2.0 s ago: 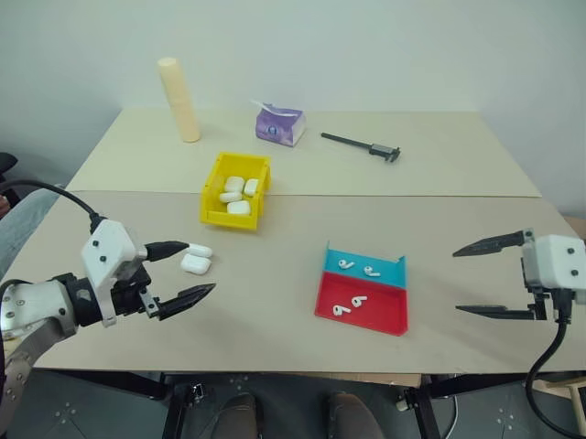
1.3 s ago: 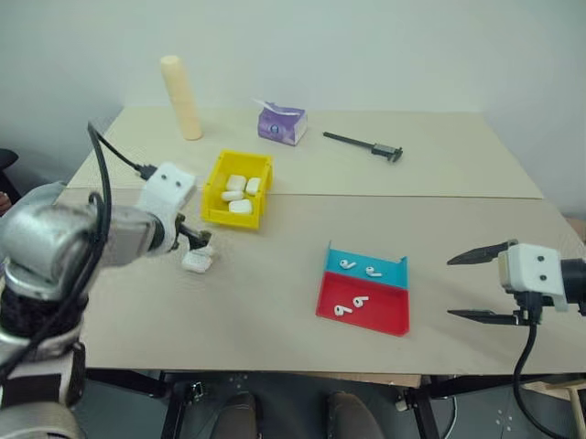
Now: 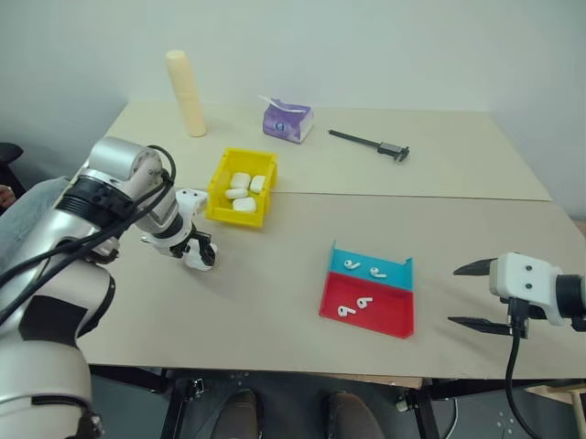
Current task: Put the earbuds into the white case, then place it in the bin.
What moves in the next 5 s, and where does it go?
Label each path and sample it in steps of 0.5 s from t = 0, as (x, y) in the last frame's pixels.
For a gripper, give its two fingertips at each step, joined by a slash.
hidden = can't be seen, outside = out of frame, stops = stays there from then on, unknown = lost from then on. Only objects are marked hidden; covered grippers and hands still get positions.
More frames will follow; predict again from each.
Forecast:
white earbud charging case: (198, 259) (199, 257) (200, 255) (219, 224) (264, 221) (268, 269) (264, 285) stops
left gripper: (186, 254)/(211, 264) (187, 256)/(212, 265) (187, 256)/(212, 265) (208, 227)/(232, 239) (258, 214)/(284, 236) (269, 254)/(287, 288) (266, 267)/(282, 302) (265, 270)/(281, 304) stops
right gripper: (453, 273)/(448, 318) (455, 275)/(449, 320) (457, 279)/(450, 323) (455, 267)/(448, 312) (428, 248)/(430, 297) (378, 266)/(393, 316) (350, 284)/(360, 317) (341, 298)/(346, 318) (339, 304)/(341, 316) stops

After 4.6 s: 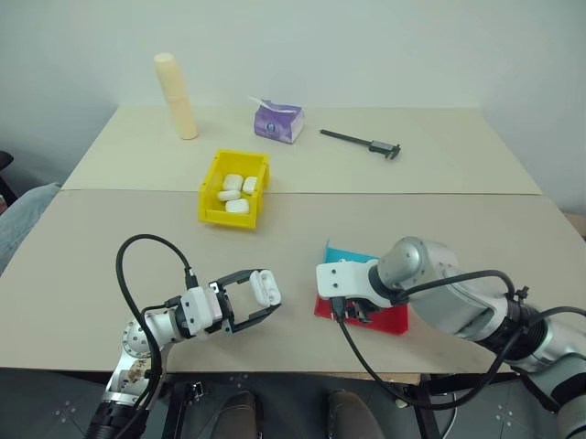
white earbud charging case: (266, 288) (265, 289) (280, 273) (297, 260) (302, 269) (303, 265) (304, 264) (304, 265) (259, 286) (268, 291) (270, 293)
white earbud: hidden hidden hidden (344, 220) (331, 223) (313, 239) (309, 247) (309, 252) (264, 275) (272, 280) (274, 282)
left gripper: (265, 272)/(282, 304) (265, 272)/(281, 305) (279, 256)/(299, 293) (295, 241)/(317, 284) (301, 247)/(318, 297) (302, 242)/(322, 293) (303, 243)/(323, 293) (303, 243)/(322, 294) (259, 268)/(272, 307) (267, 273)/(280, 310) (269, 274)/(283, 312)
right gripper: (338, 306)/(339, 315) (337, 306)/(338, 315) (340, 260)/(339, 271) (340, 214)/(338, 228) (324, 214)/(322, 234) (307, 230)/(306, 249) (305, 235)/(304, 258) (308, 223)/(307, 266) (355, 218)/(359, 247) (366, 243)/(370, 267) (363, 256)/(369, 274)

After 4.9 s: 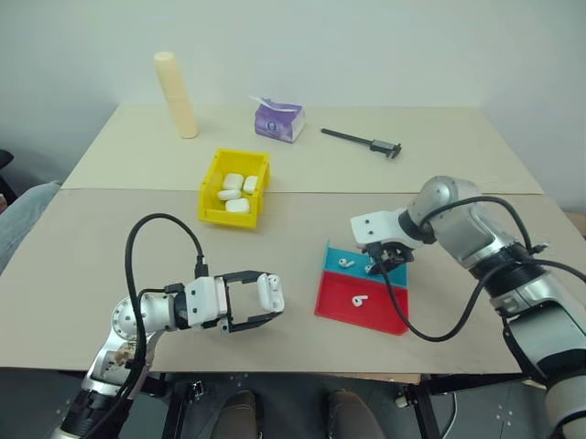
white earbud charging case: (270, 293) (270, 293) (270, 292) (270, 292) (285, 250) (304, 230) (316, 233) (315, 232) (324, 236) (336, 239) (344, 242)
white earbud: (274, 282) (274, 282) (274, 281) (274, 281) (288, 239) (309, 219) (321, 223) (321, 220) (330, 225) (340, 229) (346, 232)
white earbud: (371, 272) (371, 272) (371, 272) (370, 269) (374, 201) (358, 179) (338, 213) (323, 232) (331, 240) (342, 246) (349, 250)
left gripper: (269, 274)/(283, 312) (269, 274)/(282, 312) (269, 273)/(282, 311) (269, 273)/(282, 311) (282, 234)/(303, 272) (300, 215)/(323, 259) (312, 216)/(331, 262) (312, 215)/(332, 261) (321, 219)/(340, 263) (332, 222)/(350, 265) (340, 224)/(356, 265)
right gripper: (363, 254)/(369, 273) (366, 263)/(369, 274) (367, 265)/(369, 273) (367, 263)/(369, 272) (372, 197)/(368, 208) (355, 175)/(348, 187) (337, 208)/(330, 221) (324, 225)/(317, 240) (326, 218)/(320, 229) (330, 206)/(327, 213) (329, 214)/(327, 220)

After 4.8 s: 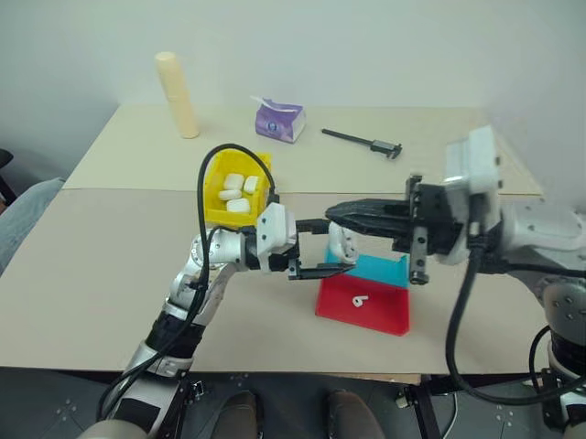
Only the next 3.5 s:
white earbud charging case: (342, 242) (346, 241) (350, 240) (305, 190) (233, 135) (236, 182) stops
left gripper: (339, 224)/(355, 266) (343, 223)/(357, 264) (347, 222)/(359, 263) (299, 180)/(317, 207) (220, 136)/(245, 143) (223, 155)/(266, 160) (210, 199)/(244, 221) (198, 232)/(227, 262)
right gripper: (327, 210)/(325, 216) (331, 220)/(329, 225) (336, 229)/(333, 234) (345, 229)/(342, 234) (356, 231)/(354, 235) (360, 238)/(358, 241) (389, 242)/(388, 245) (401, 242)/(401, 246)

